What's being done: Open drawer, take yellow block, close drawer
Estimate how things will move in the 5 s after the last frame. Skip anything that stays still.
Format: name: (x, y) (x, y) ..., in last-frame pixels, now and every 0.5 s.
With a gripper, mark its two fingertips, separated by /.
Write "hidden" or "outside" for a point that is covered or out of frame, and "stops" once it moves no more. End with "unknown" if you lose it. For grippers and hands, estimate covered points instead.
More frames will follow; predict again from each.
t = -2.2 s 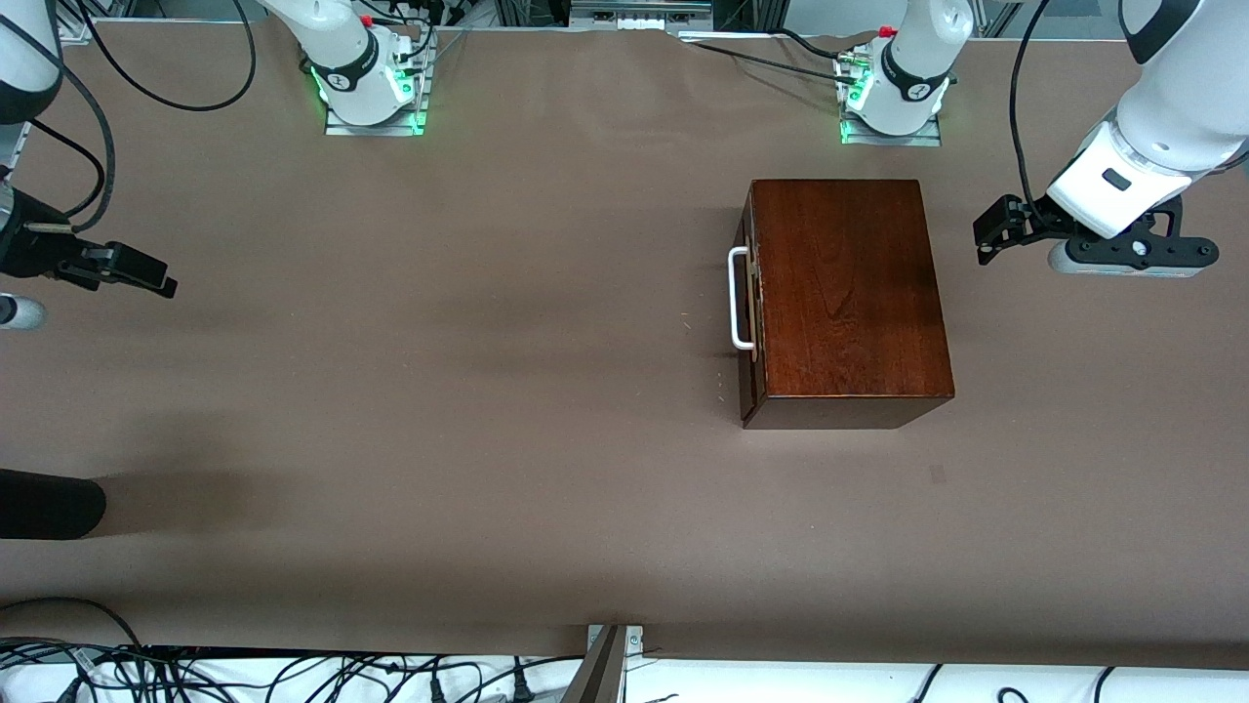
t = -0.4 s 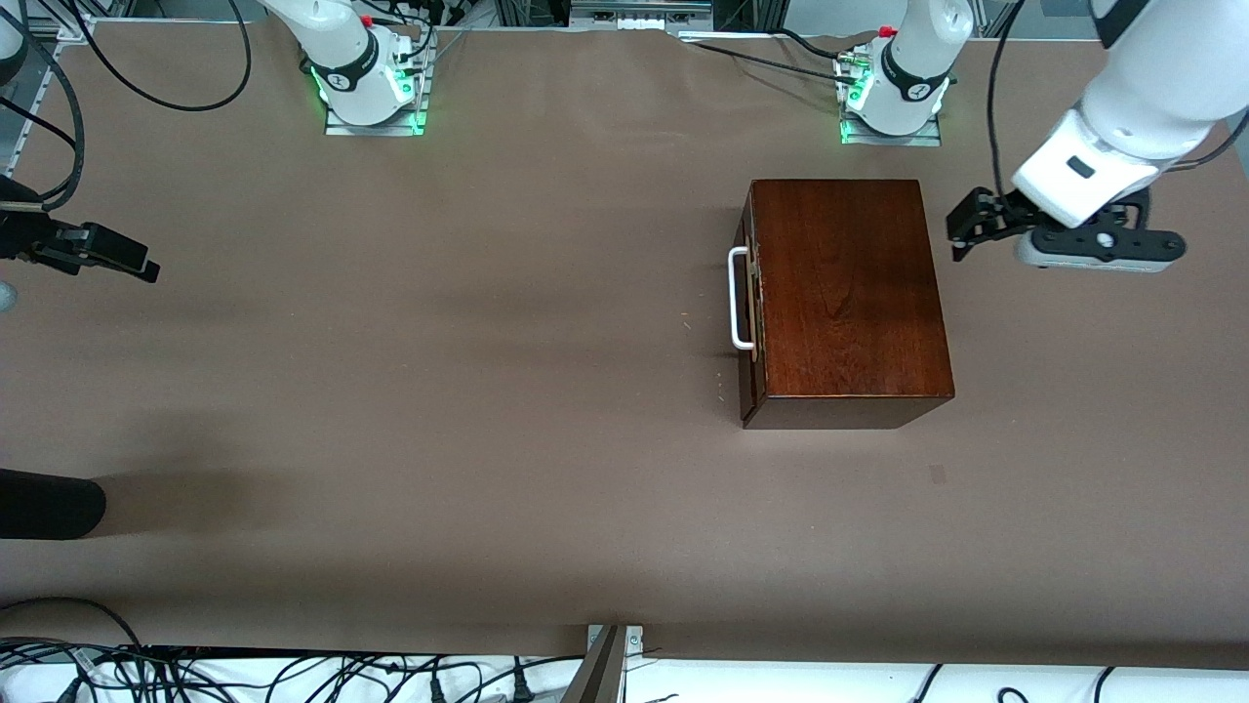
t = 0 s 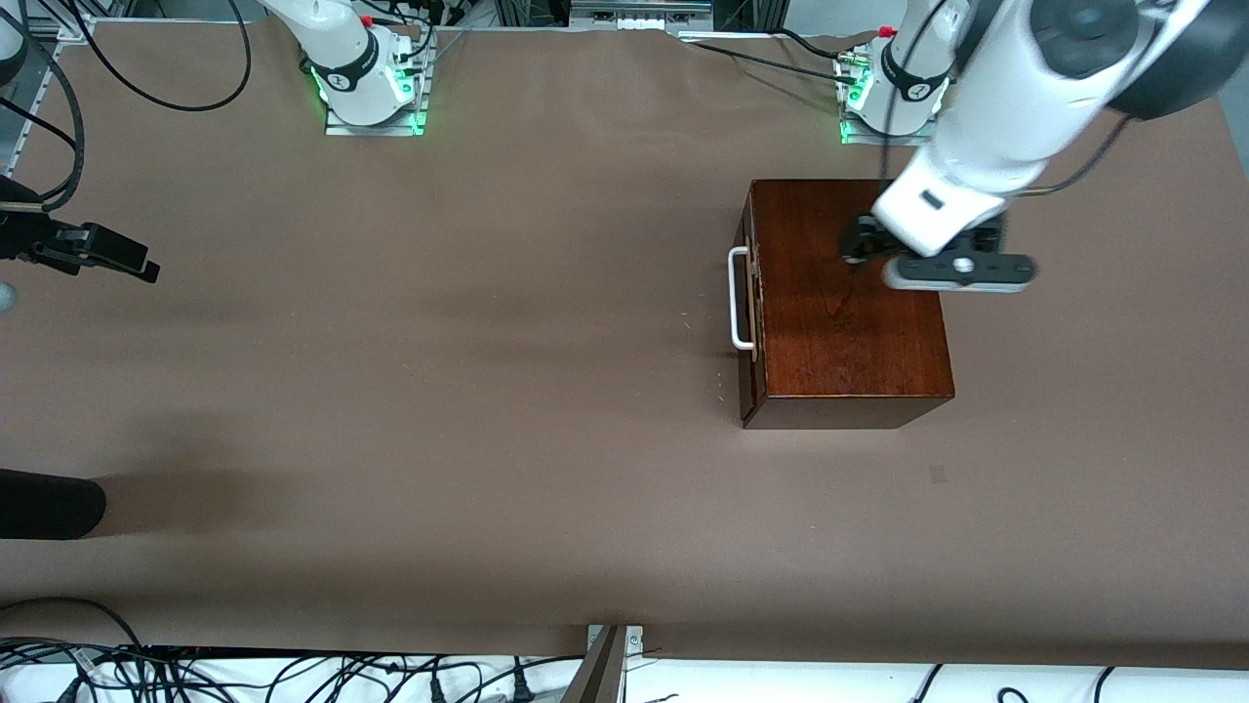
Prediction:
wooden drawer with white handle: (831, 303) (831, 303) (831, 303) (831, 303) (831, 303) (831, 303) (831, 303) (817, 303) (798, 303) (782, 303) (777, 303)
robot's left gripper: (853, 267)/(928, 269) (744, 259)/(811, 256) (691, 262)/(750, 261) (686, 280)/(743, 280) (683, 295)/(739, 295) (688, 307)/(743, 307) (682, 315)/(736, 315) (672, 319)/(726, 317) (645, 315)/(699, 309) (620, 310)/(674, 304) (582, 290)/(635, 284)
robot's right gripper: (81, 267)/(153, 275) (82, 267)/(153, 275) (73, 267)/(145, 275) (71, 267)/(144, 274) (70, 267)/(143, 274) (69, 264)/(142, 271) (69, 263)/(142, 271) (68, 263)/(141, 270) (68, 260)/(141, 268) (69, 256)/(141, 264) (58, 254)/(134, 263)

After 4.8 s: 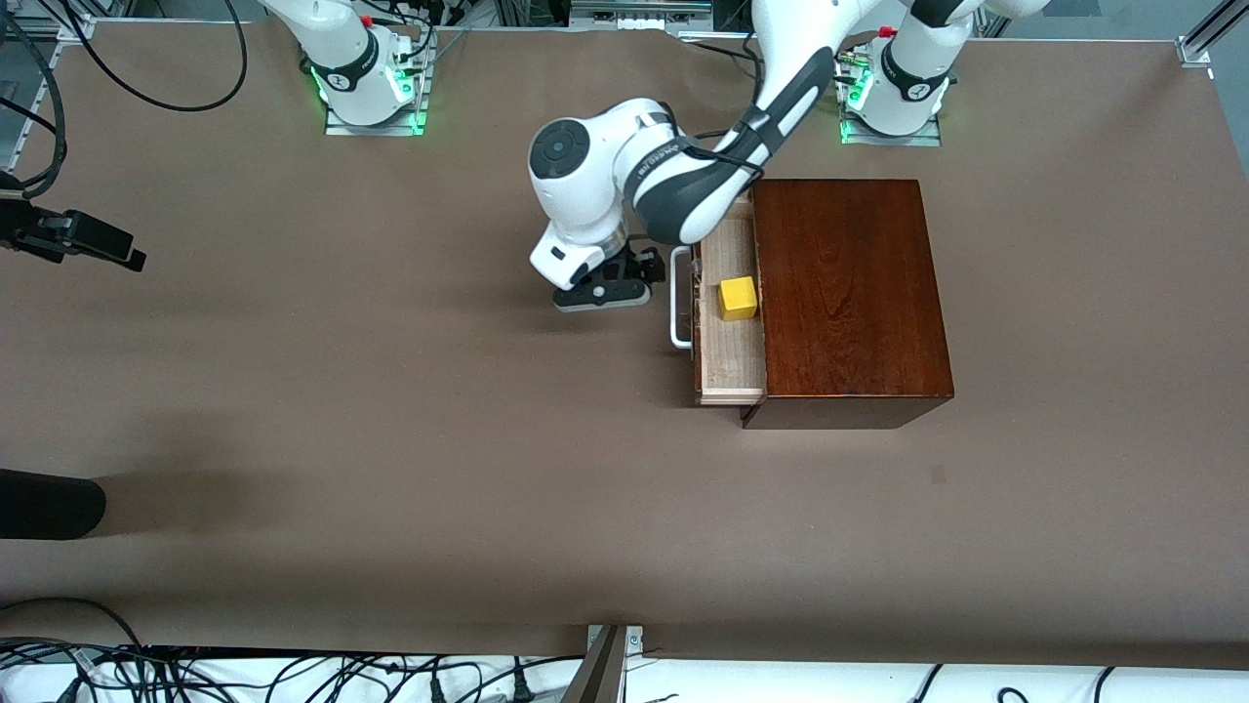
robot's left gripper: (593, 295)/(647, 289) (584, 299)/(638, 293) (609, 320)/(665, 316) (624, 327)/(679, 323) (625, 321)/(679, 318) (620, 315)/(674, 311) (618, 317)/(672, 310) (599, 311)/(653, 303) (583, 307)/(638, 298) (612, 292)/(676, 279) (734, 303)/(805, 287)
robot's right gripper: (65, 255)/(139, 264) (60, 254)/(136, 263) (80, 257)/(157, 263) (89, 258)/(166, 263) (90, 258)/(166, 263) (91, 259)/(167, 263) (90, 259)/(167, 264) (90, 259)/(166, 264) (90, 259)/(166, 264) (91, 259)/(167, 264) (127, 261)/(204, 261)

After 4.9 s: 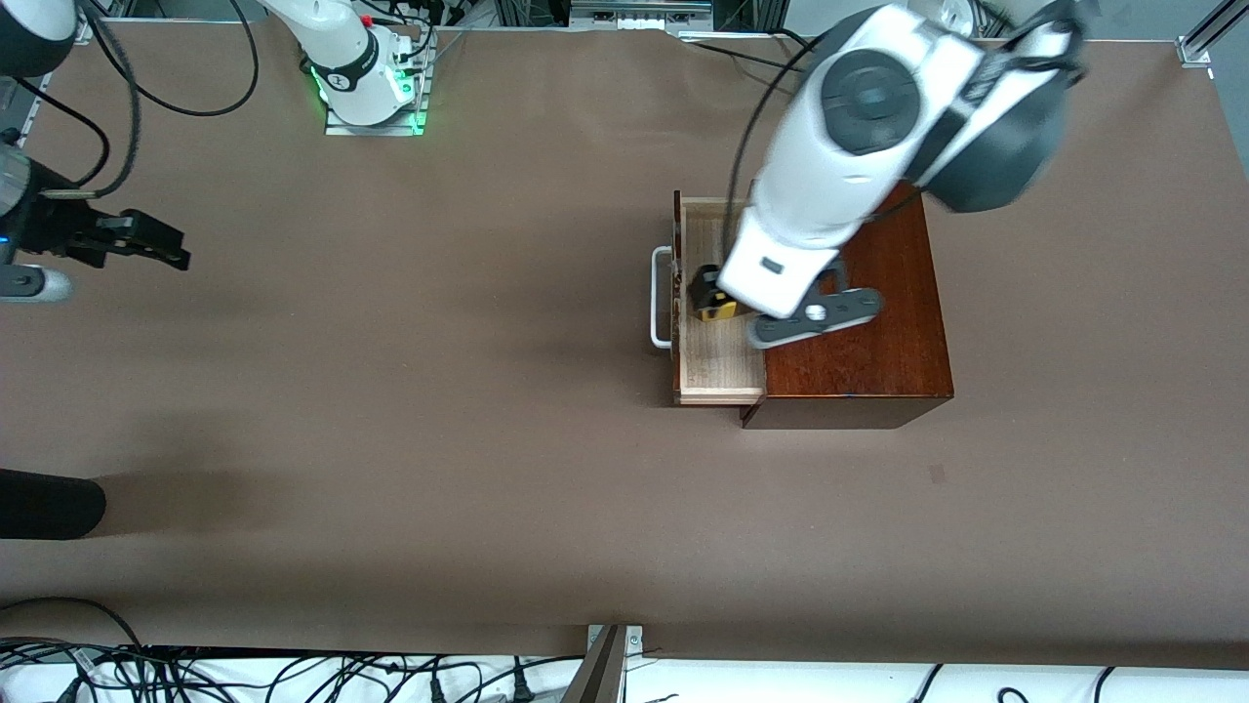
robot's left gripper: (705, 308)/(774, 291) (820, 268)/(895, 257) (918, 237)/(994, 228) (968, 229)/(1043, 222) (1028, 238)/(1104, 232) (1050, 247)/(1131, 240) (1053, 261)/(1135, 254) stops
robot's right gripper: (105, 260)/(182, 263) (212, 258)/(288, 246) (326, 241)/(398, 214) (442, 255)/(502, 214) (559, 253)/(604, 202) (632, 268)/(661, 213) (685, 288)/(704, 235) (704, 305)/(715, 254) (705, 315)/(713, 265) (708, 320)/(714, 271) (710, 315)/(714, 281)

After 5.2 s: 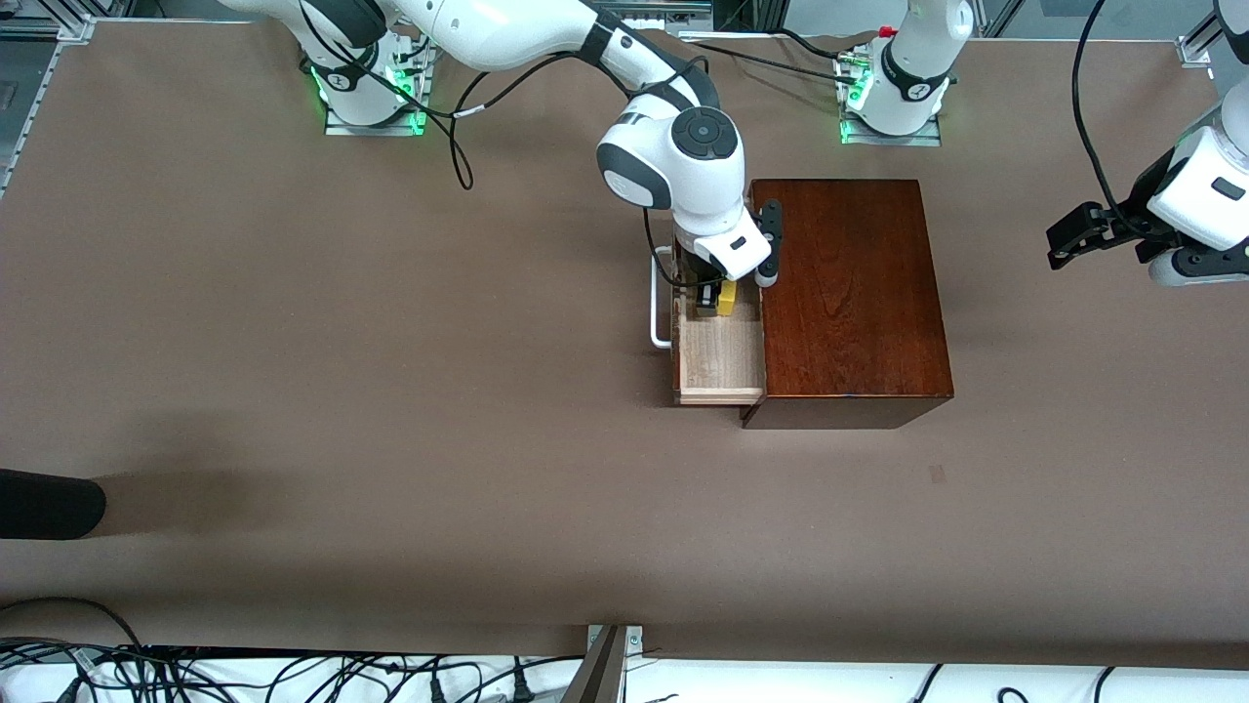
yellow block: (716, 297) (717, 291) (717, 276) (644, 281) (533, 308) (434, 315) (354, 308) (305, 305) (281, 305) stops
robot's left gripper: (1054, 261)/(1136, 254) (1054, 261)/(1136, 254) (1054, 261)/(1136, 254) (1055, 260)/(1137, 254) (1055, 260)/(1137, 254) (1055, 260)/(1137, 254) (1055, 260)/(1137, 254) (1055, 260)/(1136, 254) (1053, 262)/(1134, 255) (1031, 279)/(1109, 274) (969, 284)/(1045, 278)
robot's right gripper: (711, 313)/(714, 285) (708, 310)/(711, 282) (709, 293)/(713, 263) (639, 296)/(651, 263) (522, 318)/(545, 286) (422, 310)/(449, 283) (338, 305)/(371, 288) (268, 307)/(302, 299) (245, 308)/(278, 304) (266, 304)/(296, 303) (274, 309)/(303, 309)

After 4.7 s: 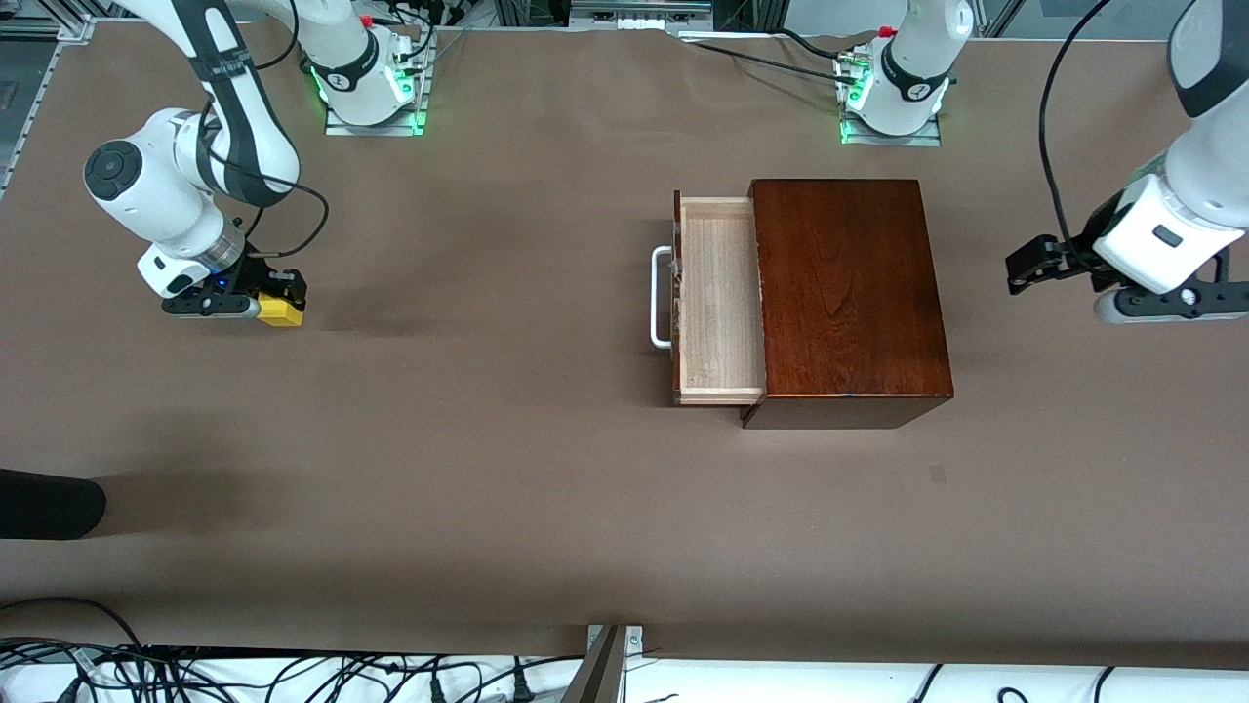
wooden drawer with white handle: (755, 303) (755, 303) (755, 303) (755, 303) (755, 303) (755, 303) (755, 303) (759, 303) (765, 304) (774, 305) (784, 305)
robot's left gripper: (1014, 286)/(1092, 282) (912, 278)/(986, 268) (758, 251)/(821, 223) (688, 255)/(735, 214) (636, 270)/(670, 224) (637, 289)/(662, 249) (629, 274)/(630, 272) (636, 291)/(636, 291) (647, 303)/(647, 302) (655, 303)/(656, 303) (668, 311)/(668, 311)
robot's right gripper: (270, 307)/(299, 307) (276, 308)/(304, 308) (277, 306)/(305, 307) (277, 307)/(305, 308) (274, 309)/(317, 311) (281, 300)/(327, 301) (236, 299)/(284, 294) (170, 303)/(228, 291) (160, 299)/(222, 286) (149, 295)/(218, 282) (96, 272)/(170, 264)

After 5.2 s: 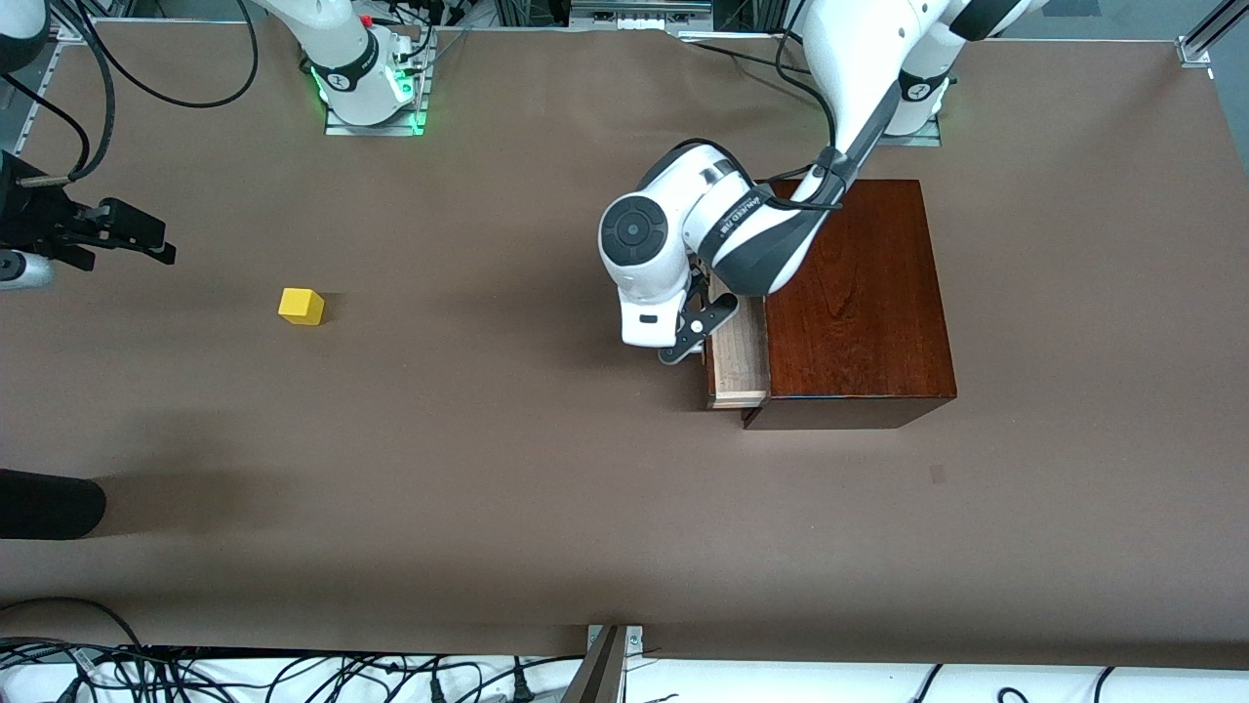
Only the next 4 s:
wooden drawer with white handle: (788, 305) (804, 305) (821, 304) (831, 303) stops
robot's left gripper: (670, 313)/(671, 313) (681, 320)/(681, 320) (735, 356)/(736, 355) (739, 355)/(740, 354) (717, 330)/(741, 313) (757, 318)/(822, 293) (874, 302)/(947, 294) (1007, 292)/(1082, 298) (1038, 279)/(1114, 287)
robot's right gripper: (95, 262)/(169, 257) (76, 243)/(152, 246) (85, 247)/(159, 250) (77, 246)/(154, 250) (69, 244)/(147, 249) stops

